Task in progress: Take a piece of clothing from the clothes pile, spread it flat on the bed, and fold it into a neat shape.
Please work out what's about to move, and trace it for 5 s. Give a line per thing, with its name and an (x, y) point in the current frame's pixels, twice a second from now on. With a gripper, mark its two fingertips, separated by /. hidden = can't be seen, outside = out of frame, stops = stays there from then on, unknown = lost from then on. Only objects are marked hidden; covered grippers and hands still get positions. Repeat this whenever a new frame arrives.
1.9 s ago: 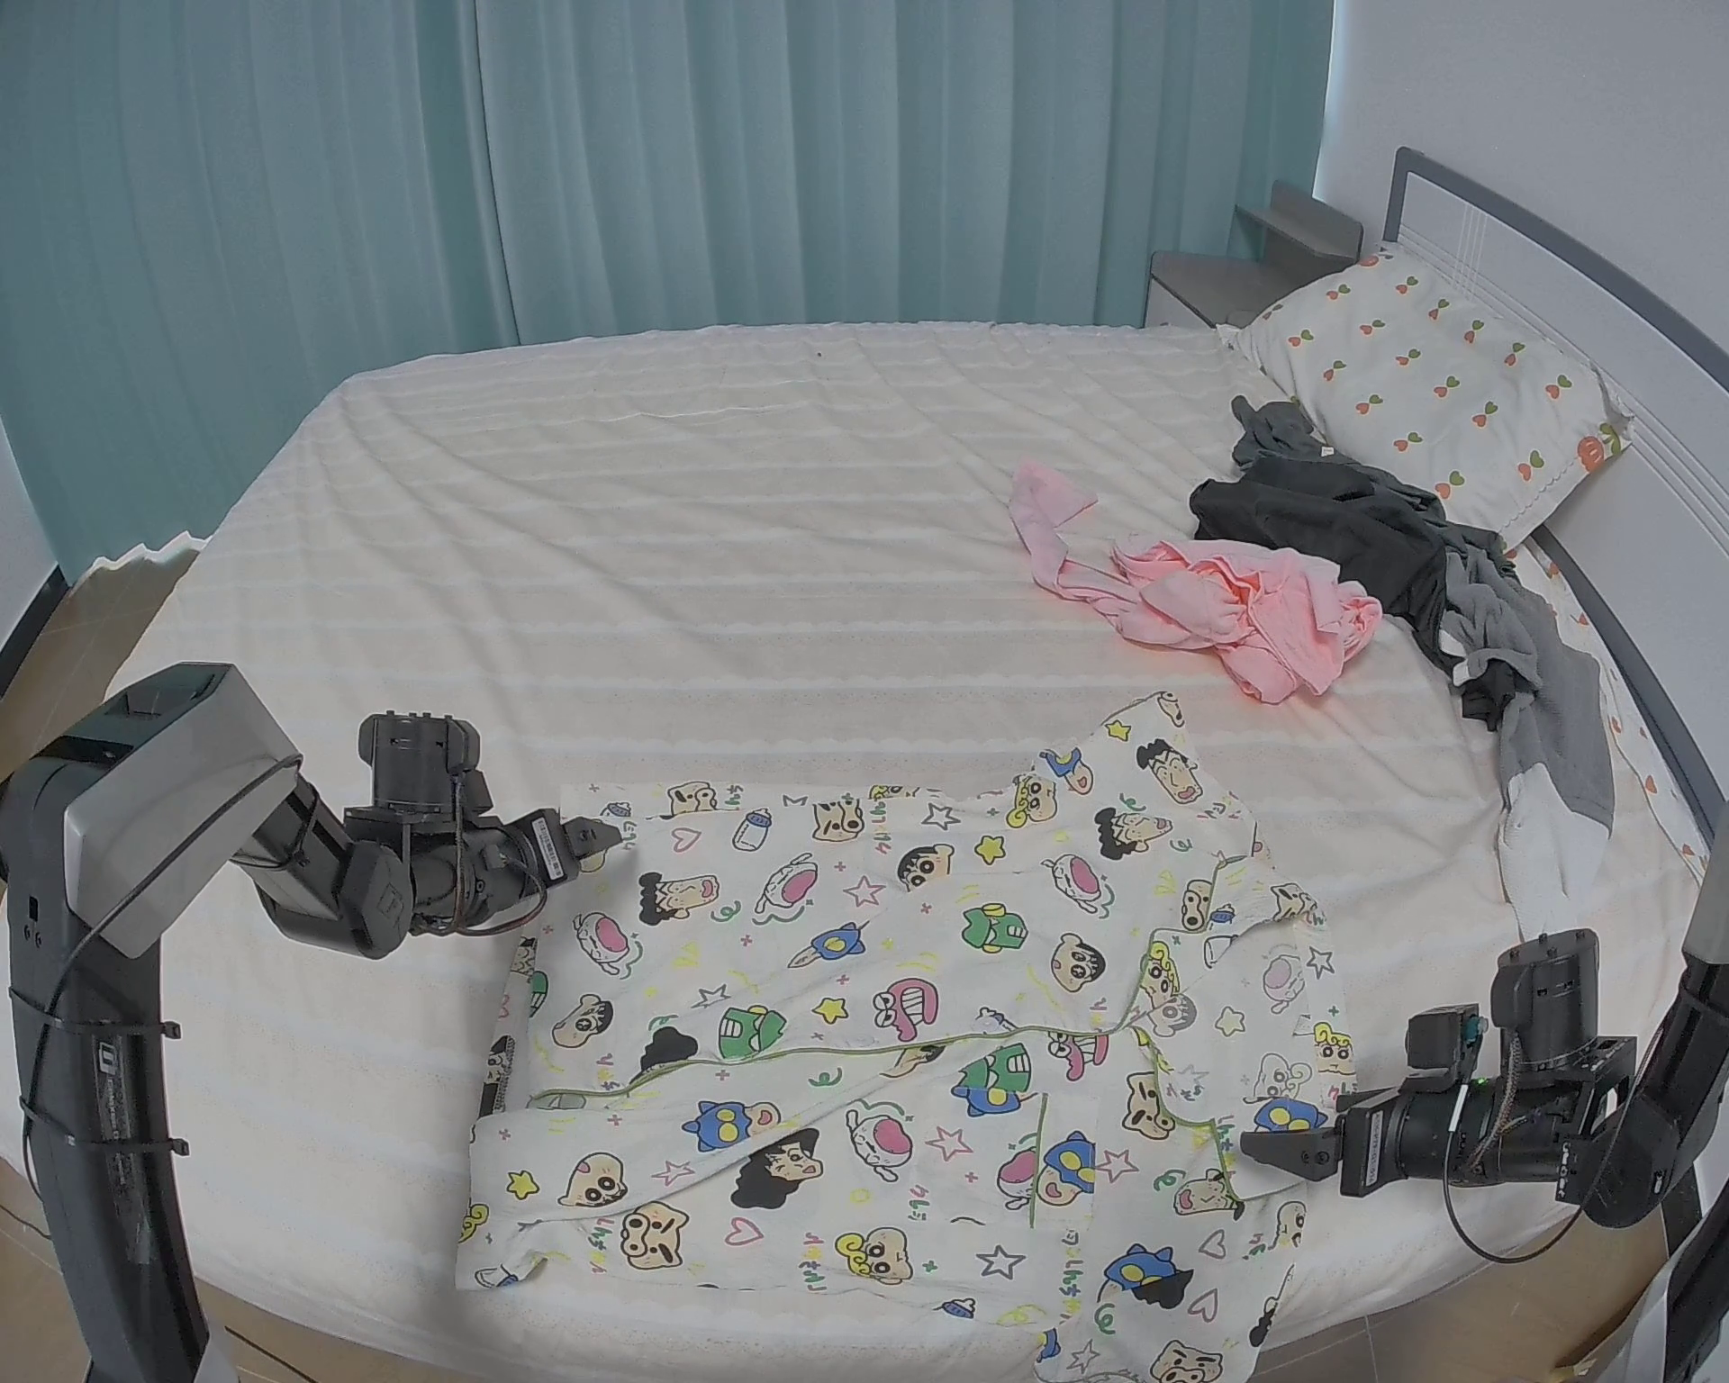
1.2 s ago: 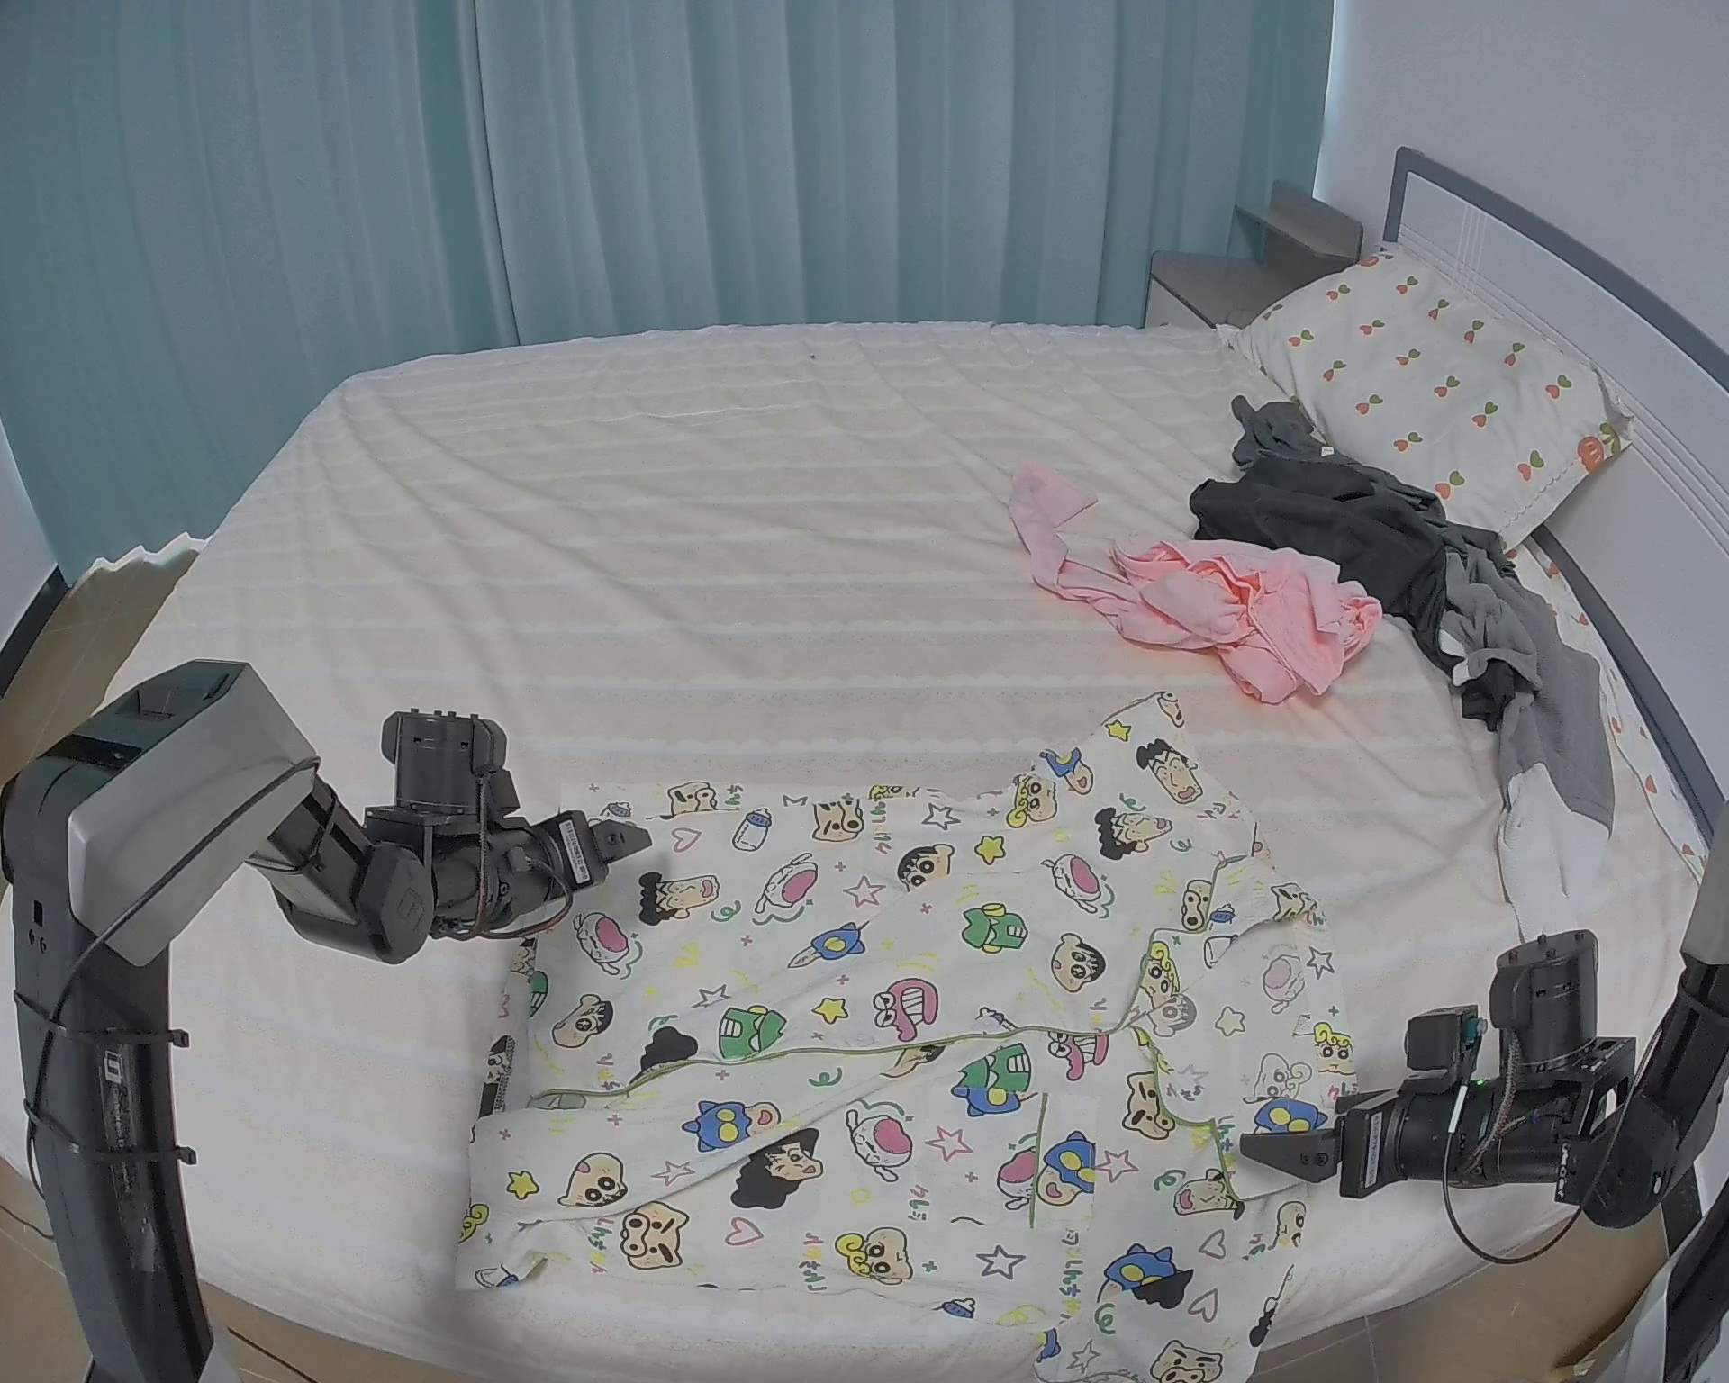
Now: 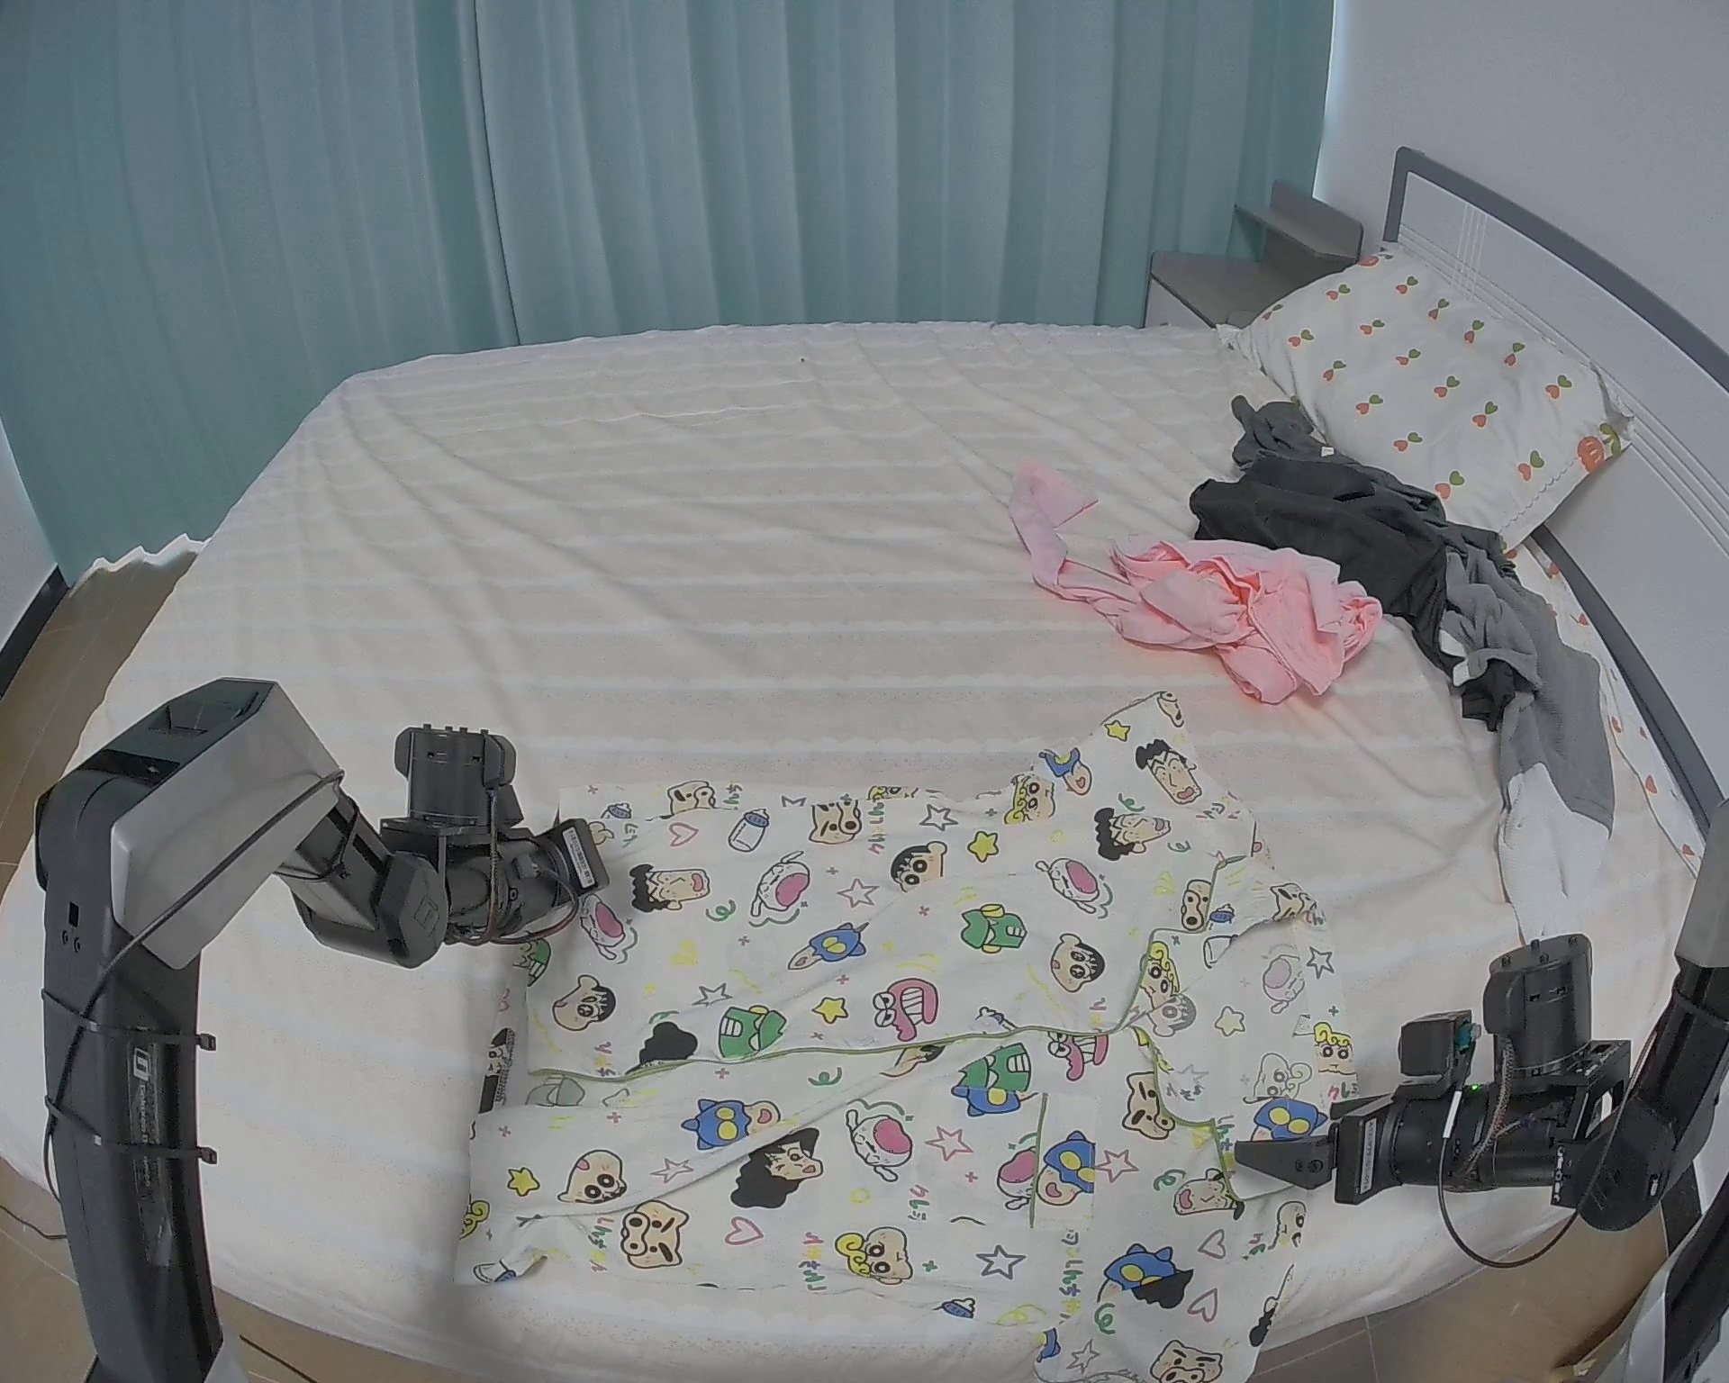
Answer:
robot's left gripper: (591, 870)/(595, 868) (582, 817)/(586, 815) (574, 786)/(578, 784) (527, 813)/(617, 777) (509, 918)/(606, 884) (514, 976)/(587, 884) (547, 1006)/(605, 898) (556, 984)/(590, 913) (553, 976)/(556, 972) (526, 994)/(531, 987) (502, 1056)/(555, 953)
robot's right gripper: (1240, 1148)/(1333, 1112) (1239, 1150)/(1333, 1114) (1238, 1152)/(1331, 1116) (1237, 1154)/(1330, 1119) (1237, 1155)/(1331, 1120) (1238, 1156)/(1332, 1121) (1240, 1145)/(1333, 1109) (1240, 1148)/(1333, 1111) (1240, 1149)/(1334, 1113) (1241, 1151)/(1334, 1112) (1272, 1011)/(1363, 989)

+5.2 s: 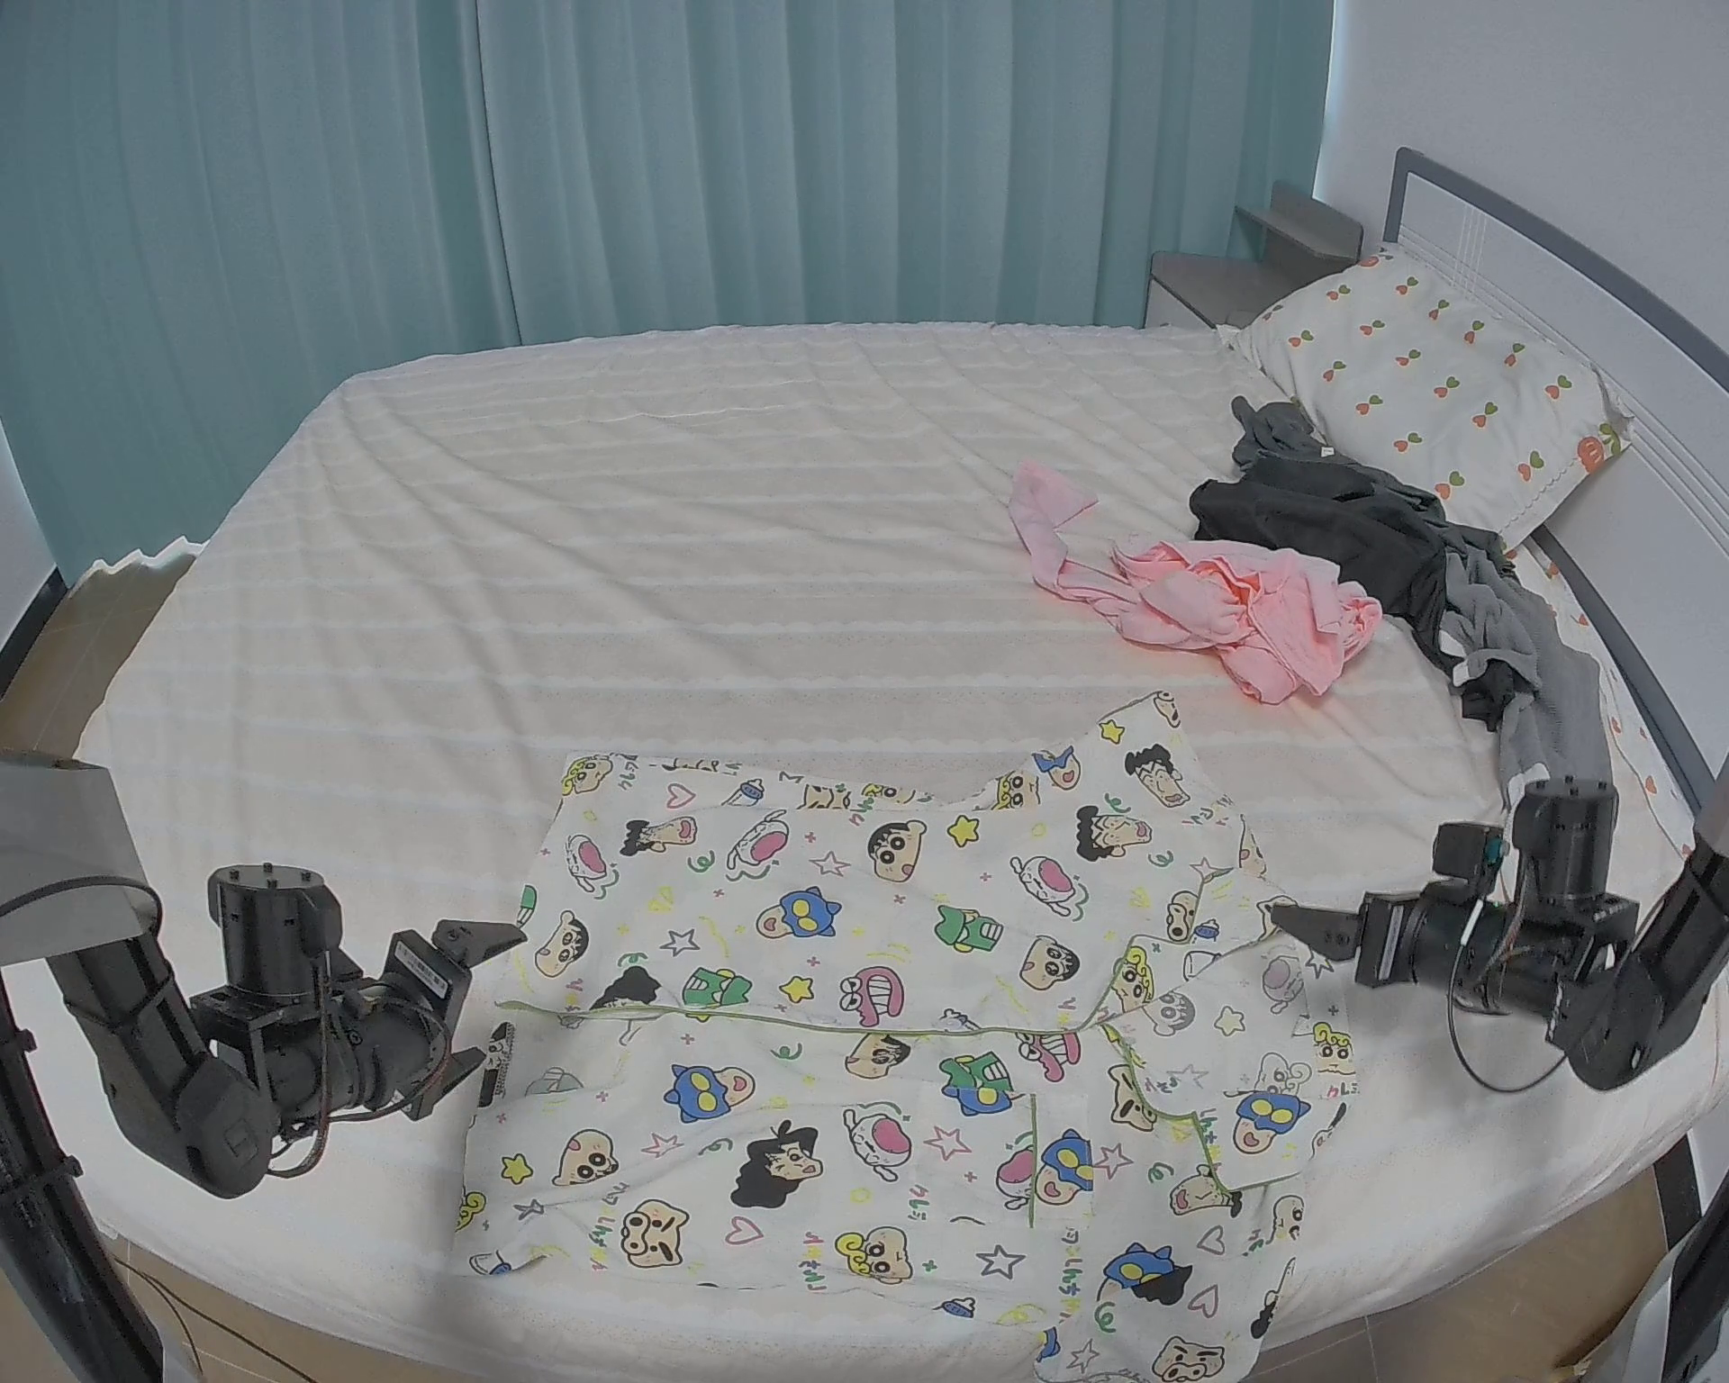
white cartoon-print shirt: (910, 1037) (910, 1052) (910, 1078) stops
robot's left gripper: (482, 1051)/(520, 938) (466, 1043)/(480, 918) (462, 1054)/(469, 932) (467, 1079)/(476, 960) (469, 1086)/(481, 969) (469, 1087)/(482, 971) (469, 1088)/(482, 972) (470, 1089)/(483, 973) (497, 1129)/(536, 1030) (489, 1119)/(573, 1065) (518, 1138)/(615, 1116)
robot's right gripper: (1276, 912)/(1365, 903) (1238, 715)/(1322, 735) (1176, 690)/(1256, 725) (1125, 767)/(1169, 786) (1171, 737)/(1174, 739) (1189, 736)/(1198, 740) (1208, 764)/(1274, 796) (1257, 872)/(1319, 889) (1298, 959)/(1361, 975) (1367, 994)/(1441, 984) (1384, 1030)/(1460, 994)

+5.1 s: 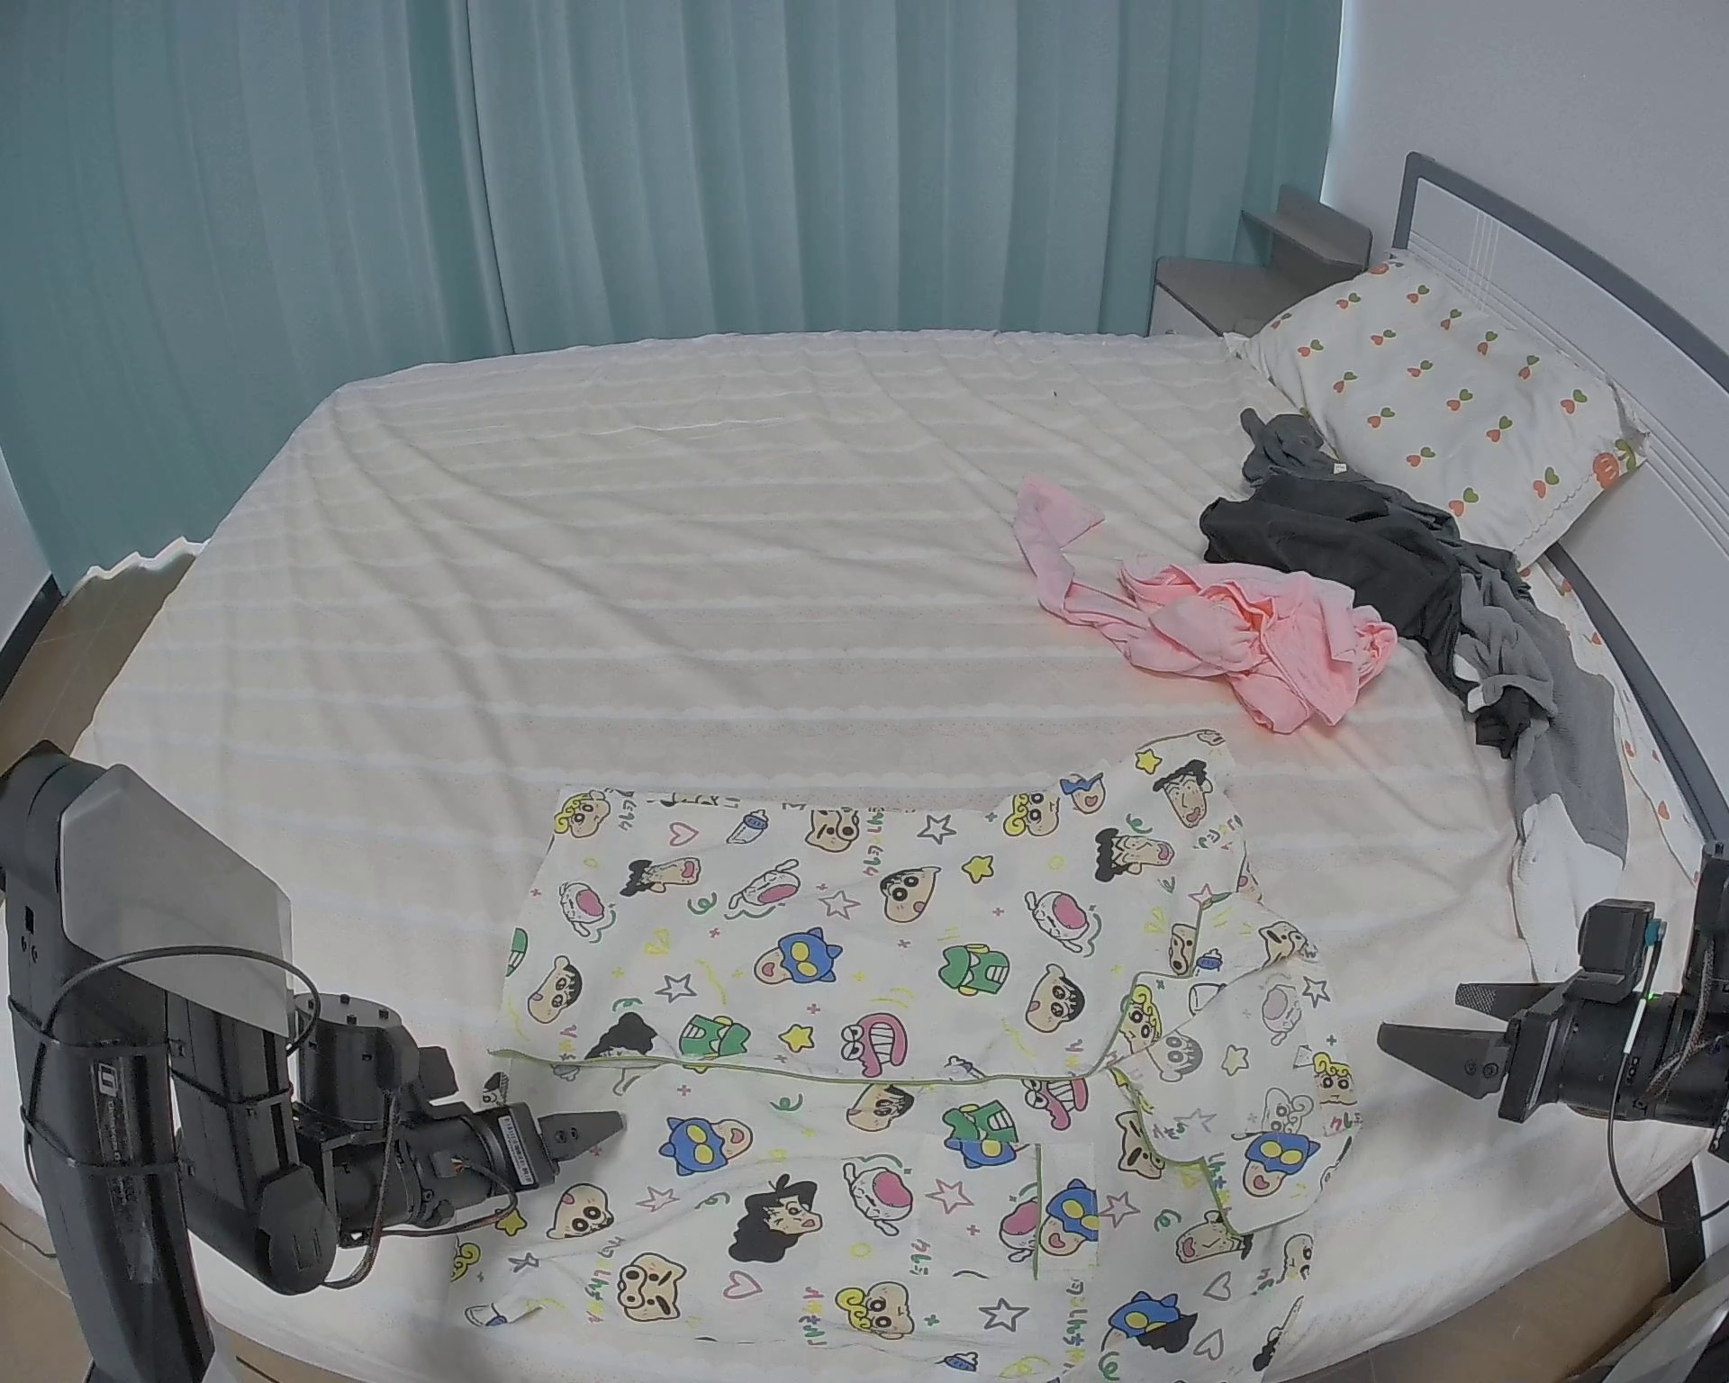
robot's left gripper: (518, 1144)/(615, 1122) (540, 1158)/(634, 1123) (523, 1139)/(621, 1106) (522, 1161)/(619, 1146) (563, 1187)/(657, 1178) (623, 1242)/(725, 1244) (623, 1165)/(715, 1139) (549, 1103)/(628, 1057) (456, 1068)/(519, 1007) (494, 1158)/(572, 1130) (477, 1164)/(554, 1139)

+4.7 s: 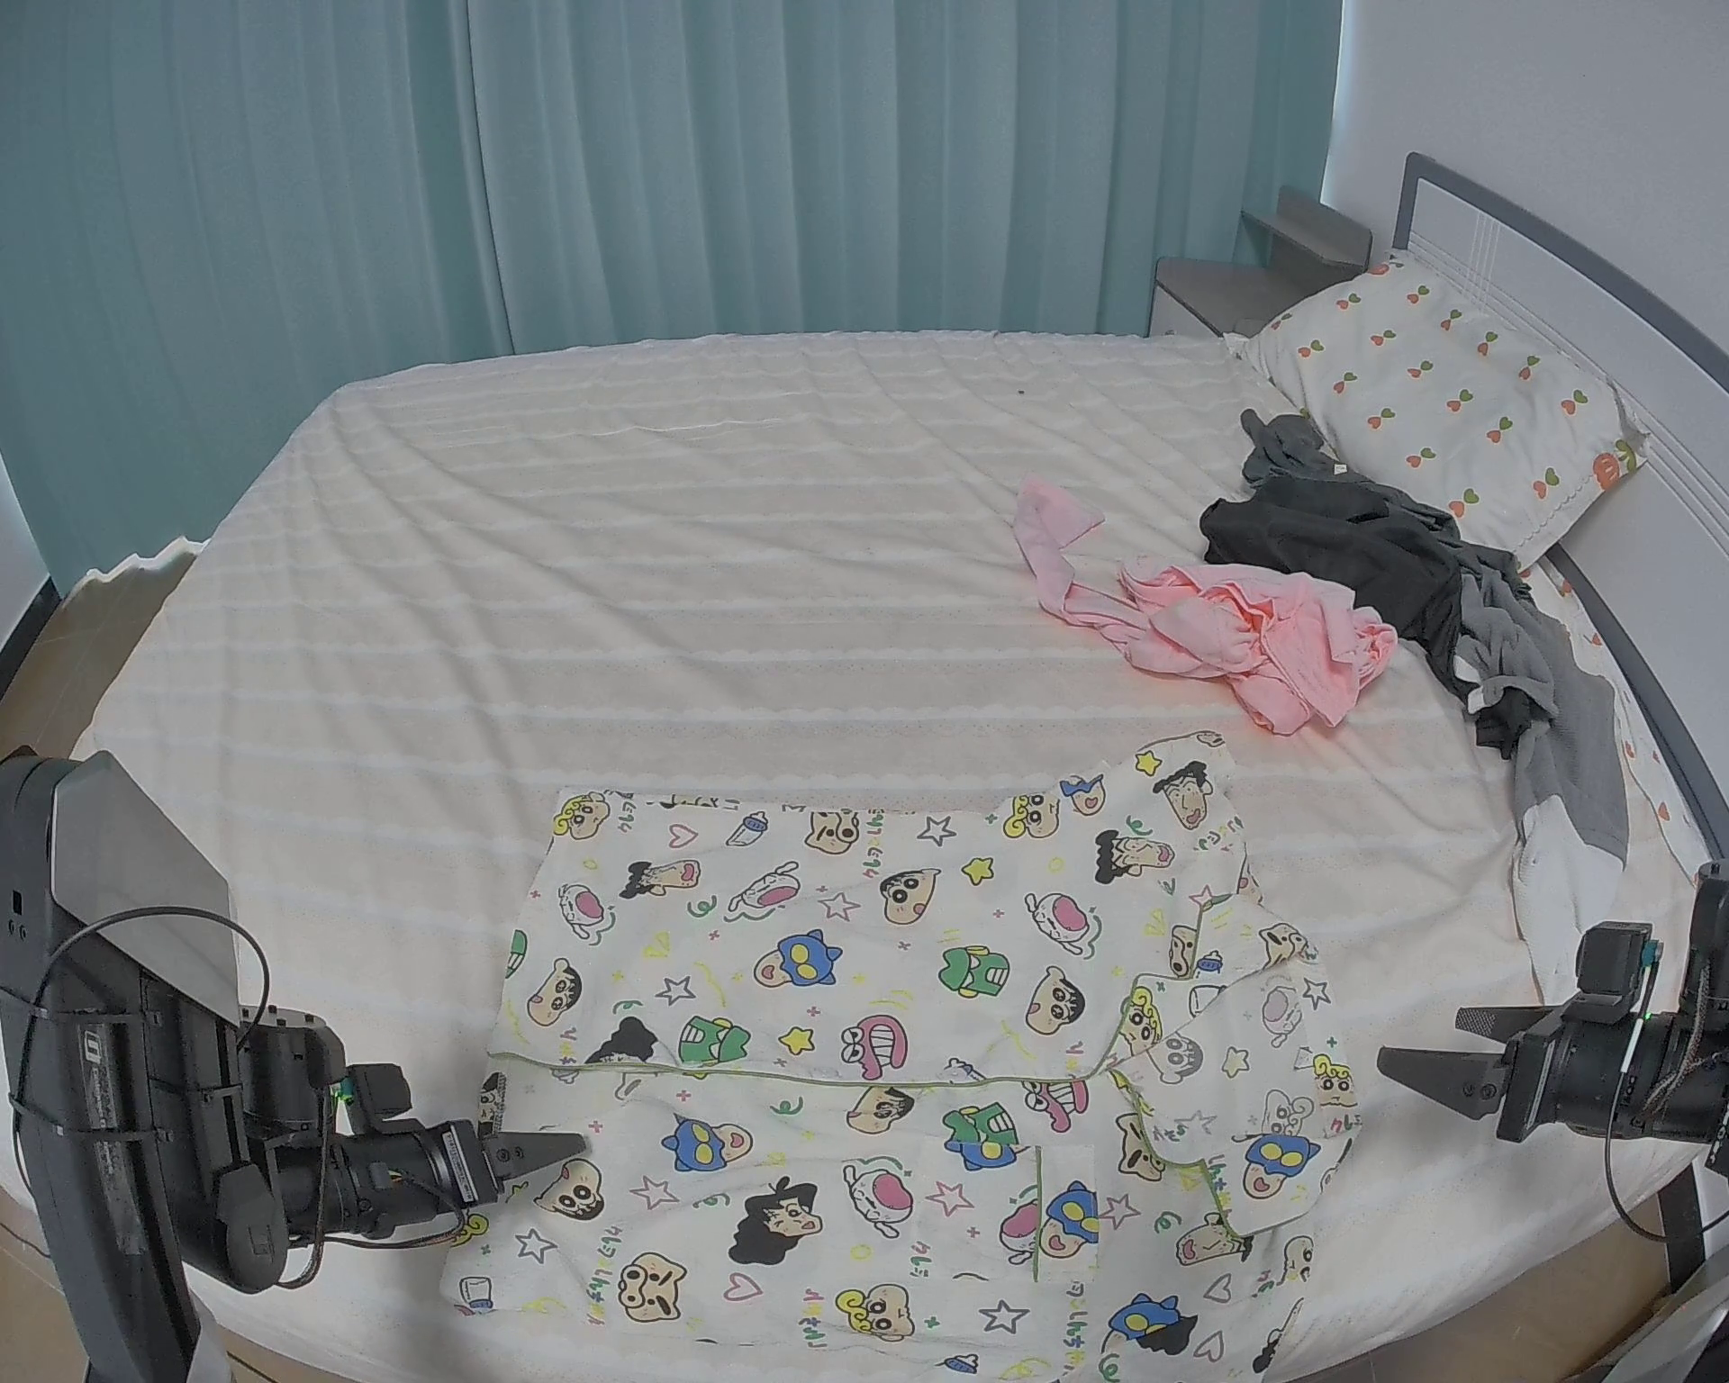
robot's left gripper: (497, 1166)/(576, 1142) (470, 1164)/(546, 1139) (497, 1125)/(572, 1106) (557, 1119)/(587, 1114) (525, 1123)/(529, 1122) (520, 1112)/(580, 1104) (548, 1125)/(617, 1141) (557, 1145)/(560, 1145) (544, 1111)/(548, 1110) (502, 1145)/(582, 1129) (494, 1136)/(554, 1069)
robot's right gripper: (1383, 1055)/(1459, 1019) (1382, 1058)/(1459, 1021) (1381, 1059)/(1458, 1022) (1379, 1063)/(1455, 1025) (1379, 1063)/(1455, 1025) (1379, 1063)/(1455, 1026) (1379, 1064)/(1455, 1026) (1379, 1066)/(1455, 1028) (1378, 1069)/(1455, 1031) (1377, 1072)/(1454, 1035) (1354, 1111)/(1431, 1071)

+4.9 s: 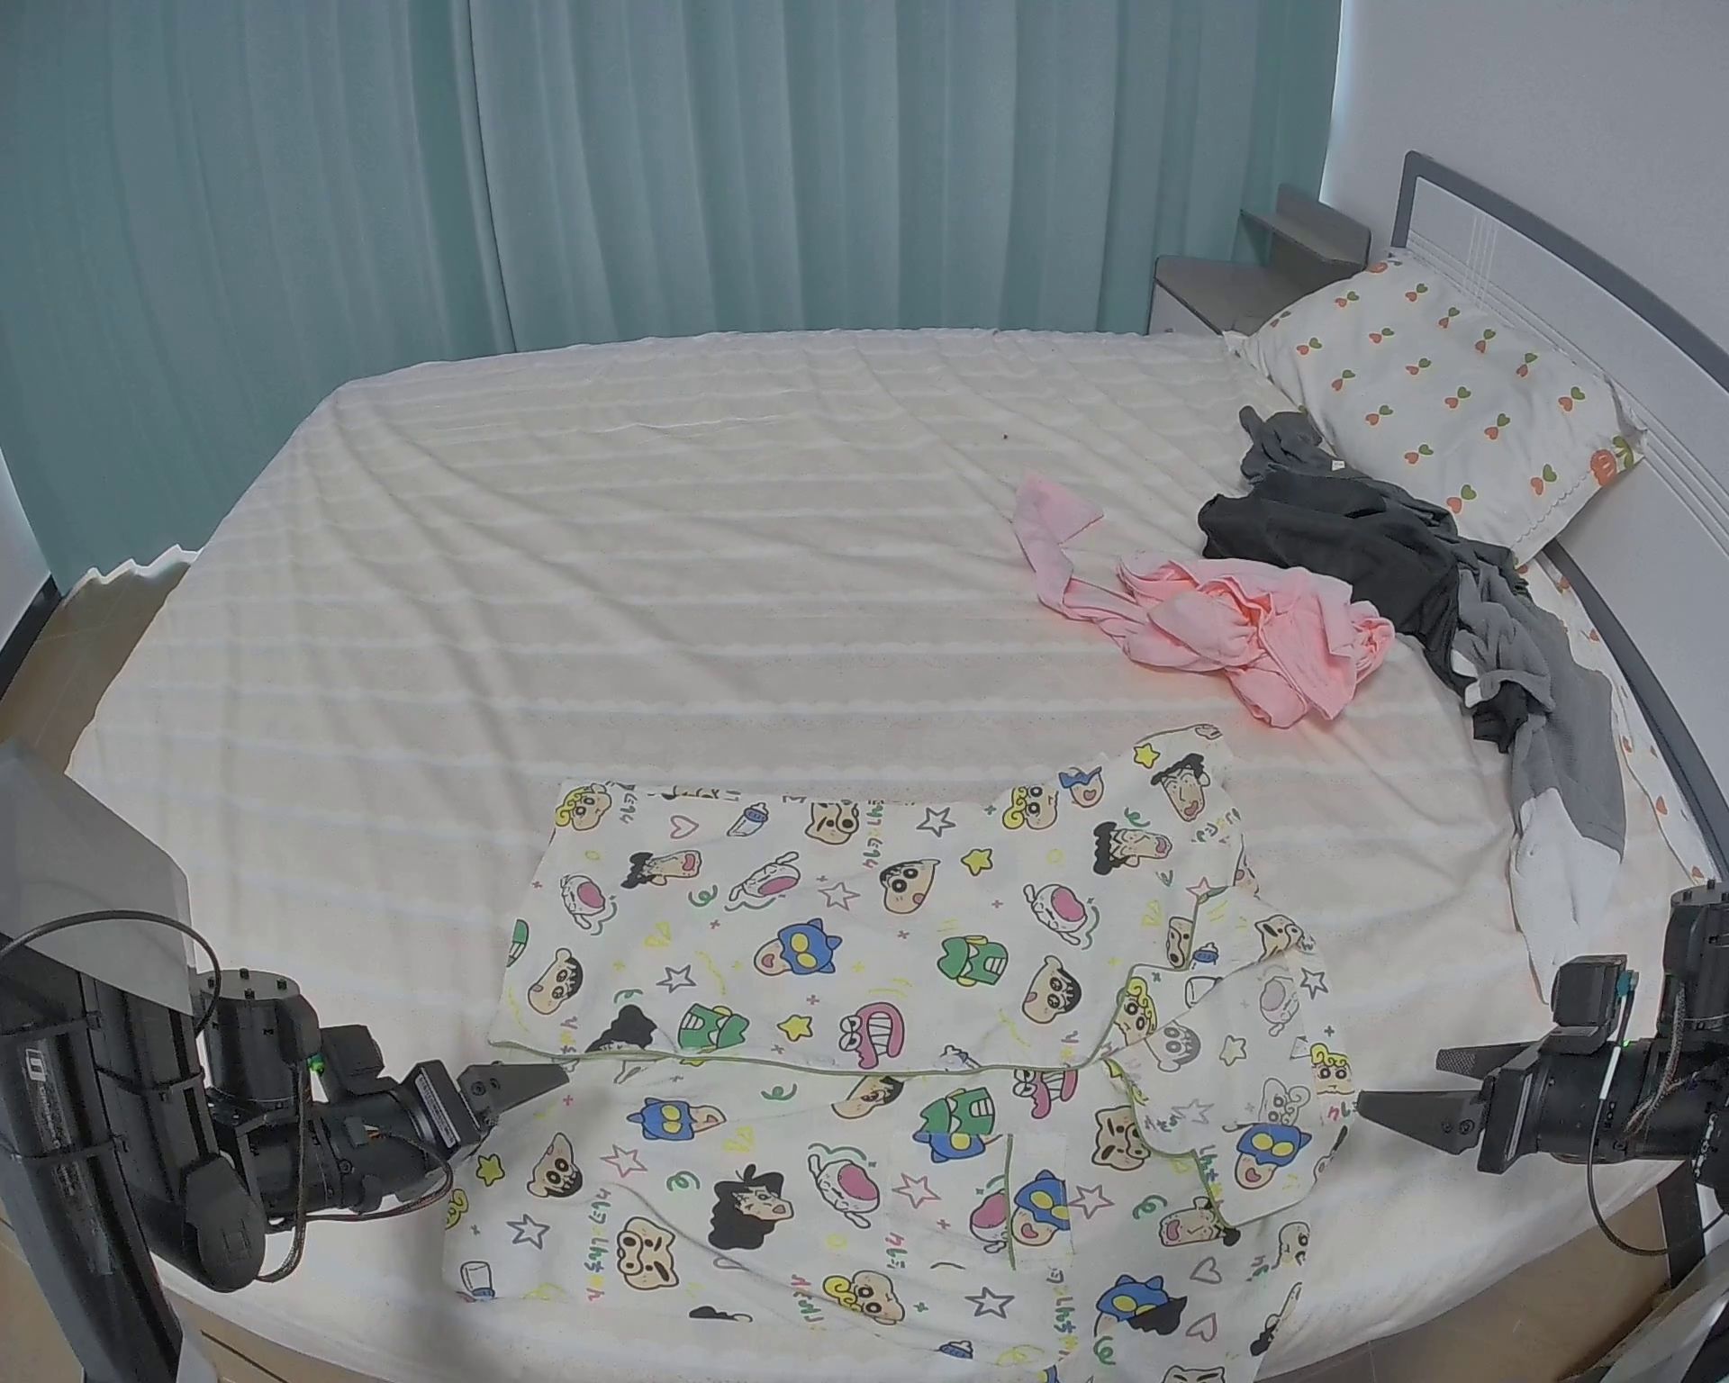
white cartoon-print shirt: (905, 1070) (913, 972) (913, 932) stops
robot's left gripper: (495, 1135)/(560, 1079) (469, 1125)/(532, 1055) (495, 1159)/(565, 1092) (522, 1164)/(592, 1077) (534, 1129)/(595, 1034) (552, 1080)/(556, 1075) (526, 1082)/(529, 1078) stops
robot's right gripper: (1363, 1098)/(1441, 1059) (1341, 1132)/(1420, 1091) (1338, 1140)/(1417, 1096) (1339, 1137)/(1418, 1094) (1336, 1141)/(1416, 1096) (1331, 1149)/(1410, 1105) (1266, 1165)/(1345, 1134) (1149, 1206)/(1237, 1180) (1153, 1228)/(1245, 1201) (1130, 1217)/(1226, 1189) (1117, 1211)/(1217, 1178)

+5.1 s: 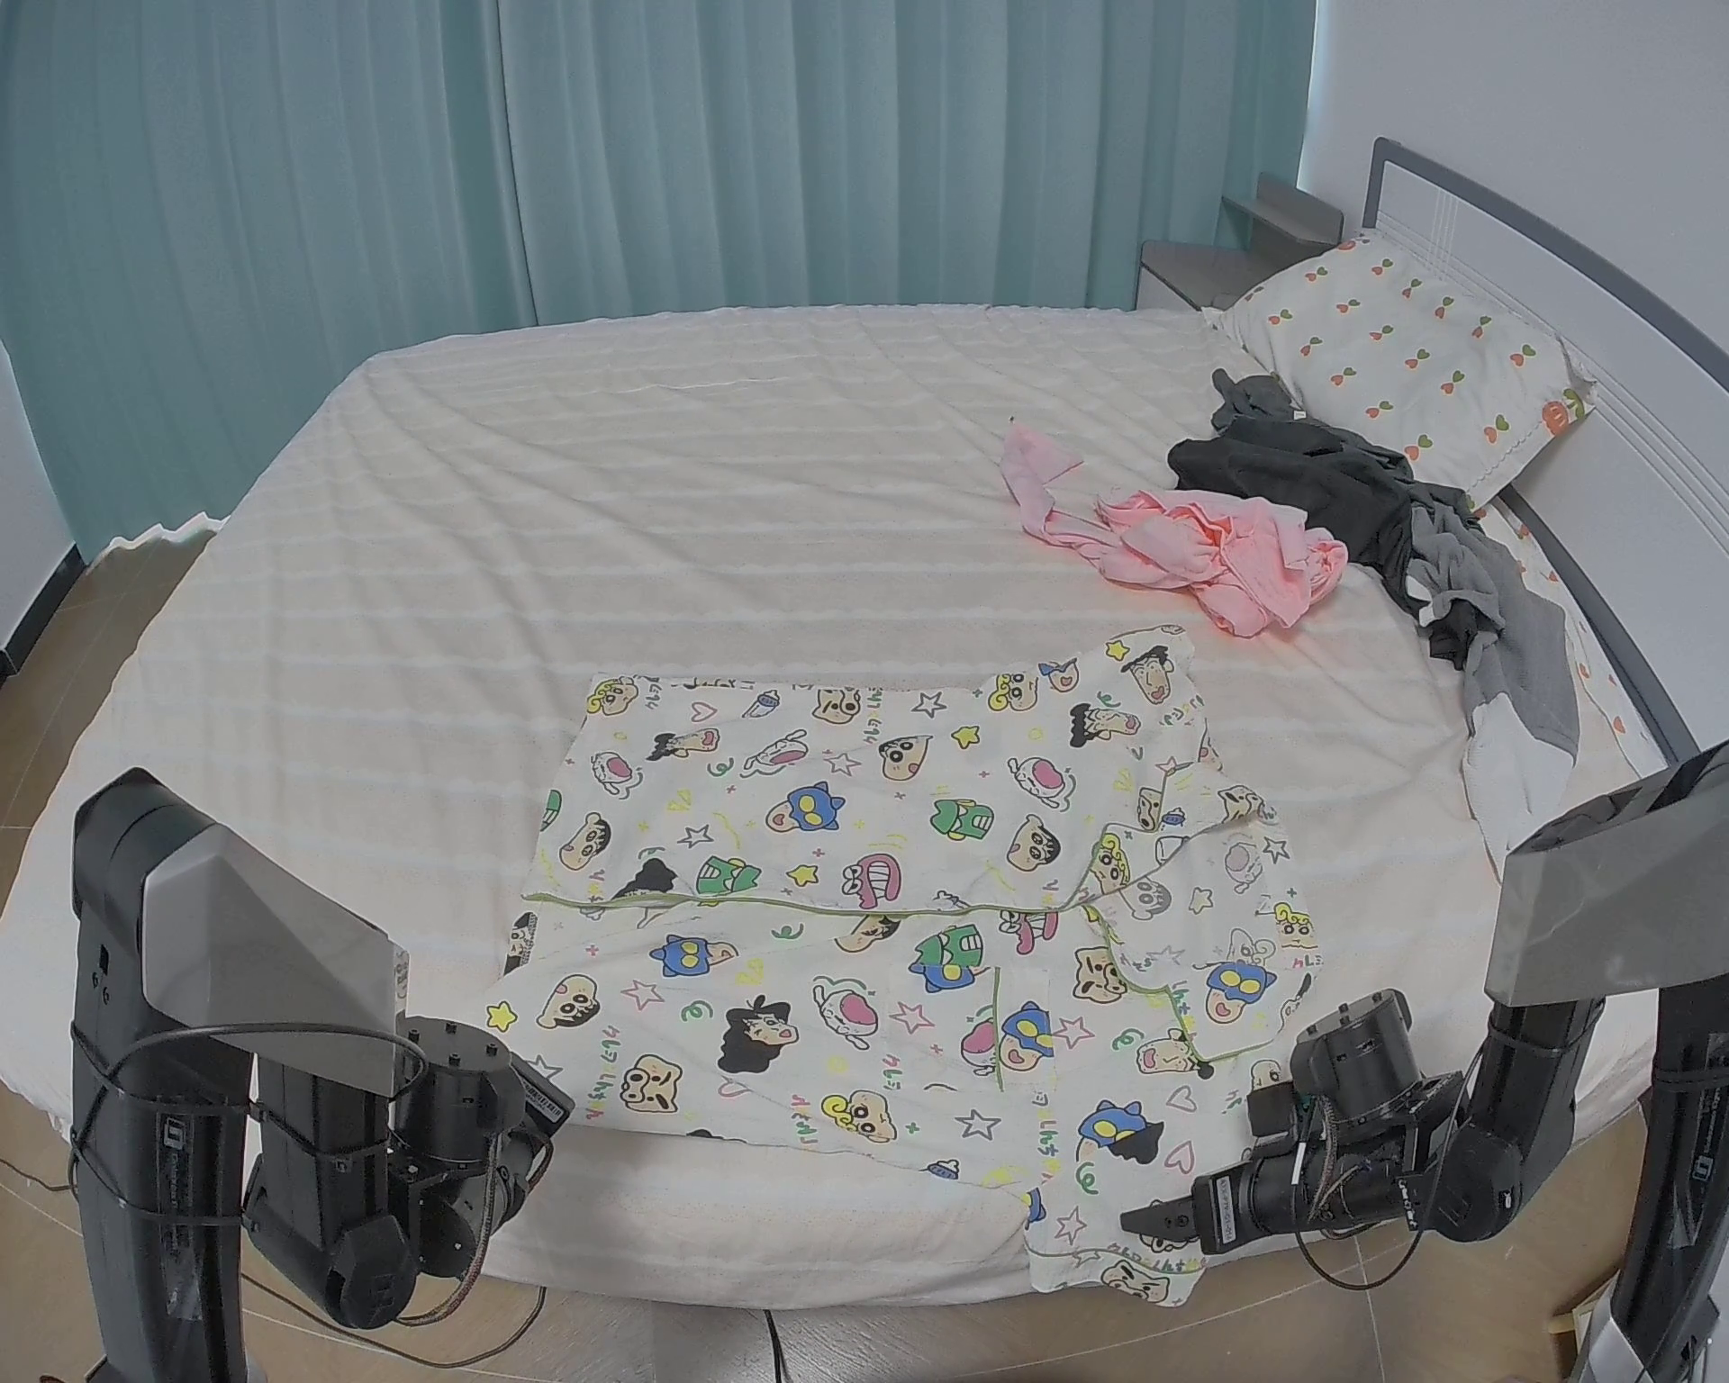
white cartoon-print shirt: (910, 932) (910, 932) (910, 937) (910, 945) (912, 941) (916, 918) (921, 879) (923, 855) stops
robot's left gripper: (525, 1090)/(528, 1087) (524, 1093)/(527, 1089) (510, 1126)/(514, 1123) (509, 1154)/(513, 1151) (510, 1155)/(515, 1152) (526, 1060)/(530, 1057) (534, 928)/(538, 925) (571, 838)/(575, 835) (540, 865)/(603, 803) (481, 888)/(555, 805) (462, 1031)/(498, 915)
robot's right gripper: (1125, 1215)/(1219, 1184) (1190, 1208)/(1194, 1206) (1198, 1235)/(1202, 1234) (1206, 1270)/(1211, 1269) (1194, 1249)/(1198, 1247) (1215, 1109)/(1219, 1109) (1248, 968)/(1252, 969) (1250, 898)/(1253, 900) (1217, 857)/(1270, 882) (1298, 862)/(1357, 905) (1329, 882)/(1367, 955)

